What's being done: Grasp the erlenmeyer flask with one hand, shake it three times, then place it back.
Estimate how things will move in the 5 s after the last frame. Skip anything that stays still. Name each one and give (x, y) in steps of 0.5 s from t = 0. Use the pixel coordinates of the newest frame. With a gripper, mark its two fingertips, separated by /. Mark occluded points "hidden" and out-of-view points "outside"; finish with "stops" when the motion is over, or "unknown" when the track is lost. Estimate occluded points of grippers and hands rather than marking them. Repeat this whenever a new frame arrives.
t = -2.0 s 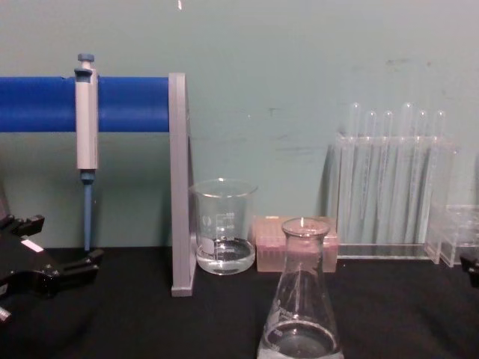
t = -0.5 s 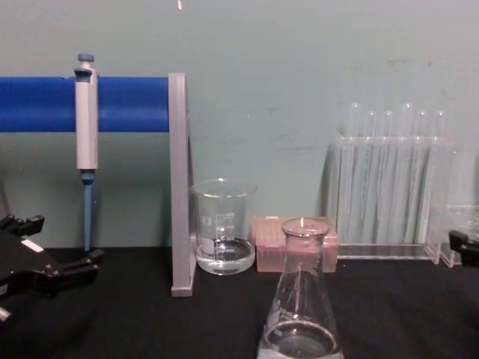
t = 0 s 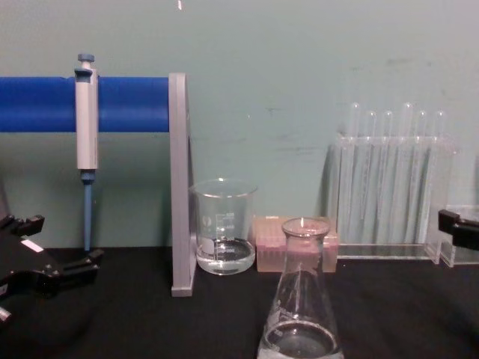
robot's right gripper: (444, 216)/outside (405, 227)/(450, 202) (369, 254)/(408, 220) (322, 265)/(361, 229) (286, 269)/(325, 232) (274, 270)/(314, 234) (271, 262)/(311, 229) (268, 266)/(309, 235) (268, 266)/(309, 235) (276, 259)/(300, 240) (280, 255)/(299, 241)

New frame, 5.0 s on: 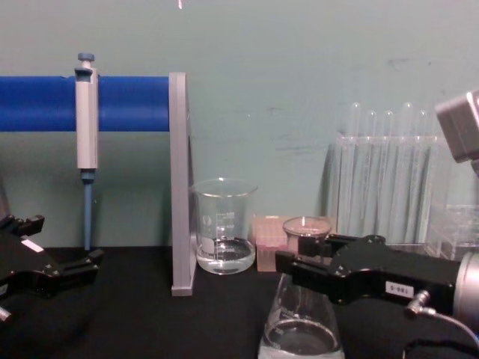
glass erlenmeyer flask: (302, 304) (318, 272) (331, 245) (338, 237) (345, 230) (343, 226) (306, 237) (278, 244) (277, 240) (314, 232) (362, 227)
robot's right gripper: (280, 255)/(299, 241) (293, 219)/(314, 207) (317, 189)/(340, 179) (335, 174)/(359, 165) (337, 163)/(362, 155) (328, 168)/(353, 159) (283, 179)/(307, 168) (255, 181)/(278, 169) (249, 179)/(272, 167) (293, 173)/(317, 163) (342, 170)/(367, 161)

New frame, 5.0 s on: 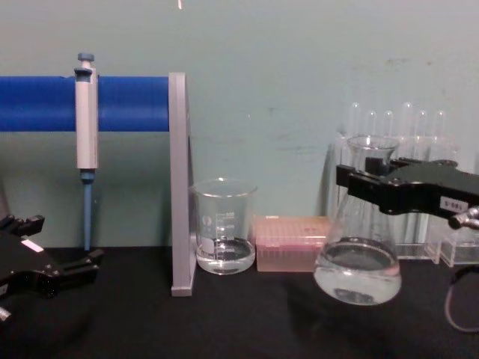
glass erlenmeyer flask: (362, 227) (385, 226) (400, 225) (374, 228) (326, 236) (281, 251) (273, 254) (314, 241) (357, 231) (398, 228) (404, 227)
robot's right gripper: (342, 170)/(367, 161) (367, 169)/(393, 162) (383, 169)/(409, 161) (358, 169)/(383, 161) (304, 177)/(329, 168) (253, 192)/(278, 180) (244, 193)/(268, 181) (294, 179)/(318, 170) (342, 172)/(367, 164) (385, 171)/(411, 163) (388, 170)/(414, 162)

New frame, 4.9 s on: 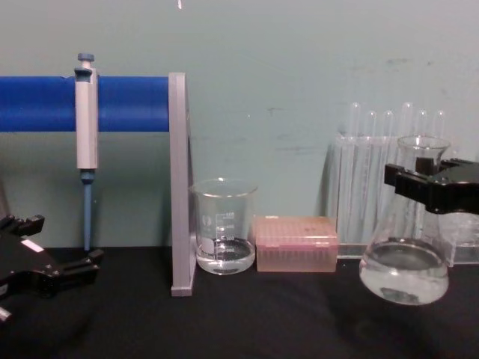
glass erlenmeyer flask: (409, 227) (381, 229) (347, 233) (333, 244) (327, 270) (324, 286) (324, 293) (325, 300) (326, 304) stops
robot's right gripper: (391, 170)/(418, 162) (362, 171)/(387, 163) (323, 174)/(348, 165) (315, 184)/(339, 174) (305, 214)/(328, 203) (300, 231)/(323, 220) (299, 242)/(322, 230) (300, 248)/(323, 235) (301, 255)/(323, 242) (301, 253)/(323, 241) (290, 258)/(333, 235)

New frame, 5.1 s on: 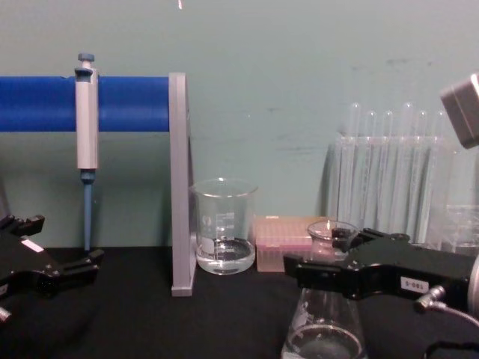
robot's right gripper: (289, 260)/(335, 234) (289, 262)/(337, 235) (315, 265)/(363, 237) (353, 260)/(402, 232) (390, 246)/(446, 224) (393, 249)/(453, 230) stops

